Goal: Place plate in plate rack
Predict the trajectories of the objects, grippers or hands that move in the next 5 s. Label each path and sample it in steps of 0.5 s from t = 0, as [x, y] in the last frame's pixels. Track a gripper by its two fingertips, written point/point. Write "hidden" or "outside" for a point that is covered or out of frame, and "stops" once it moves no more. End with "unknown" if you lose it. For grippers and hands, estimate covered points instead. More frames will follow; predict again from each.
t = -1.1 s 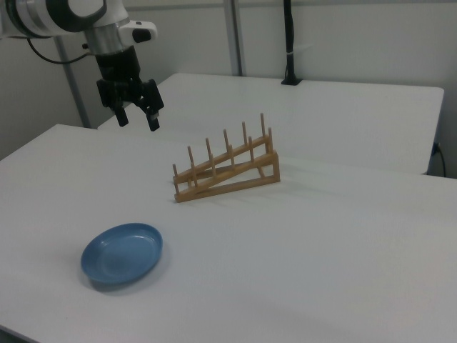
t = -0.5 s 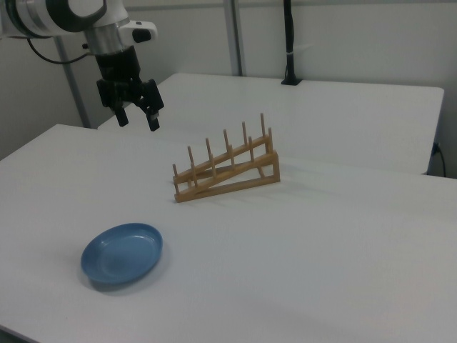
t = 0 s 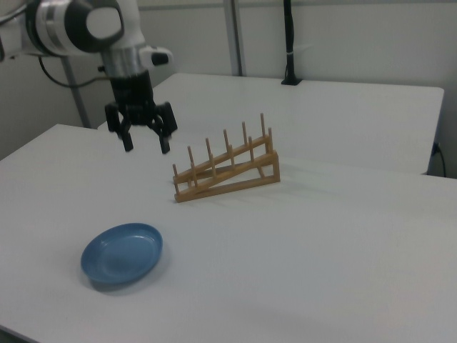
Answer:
blue plate: [122, 254] [122, 254] [125, 239] [131, 205] [138, 170] [169, 141] [205, 112] [217, 111] [218, 122] [219, 134] [219, 138]
gripper: [166, 152]/[132, 150] [175, 214]/[140, 213] [170, 247]/[150, 246] [163, 246]/[160, 246] [170, 169]/[169, 169] [194, 111]/[193, 110] [225, 97]/[224, 97] [233, 105]/[232, 106] [229, 115]/[228, 115] [232, 120]/[227, 123] [224, 107]/[207, 112]

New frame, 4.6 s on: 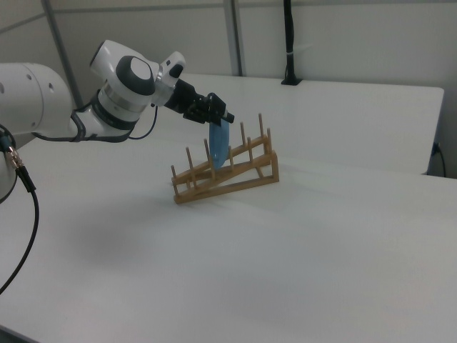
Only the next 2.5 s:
gripper: [233, 120]/[225, 123] [221, 105]/[204, 110] [199, 107]/[182, 104] [173, 118]/[152, 113] [164, 128]/[137, 122] [159, 133]/[132, 127]

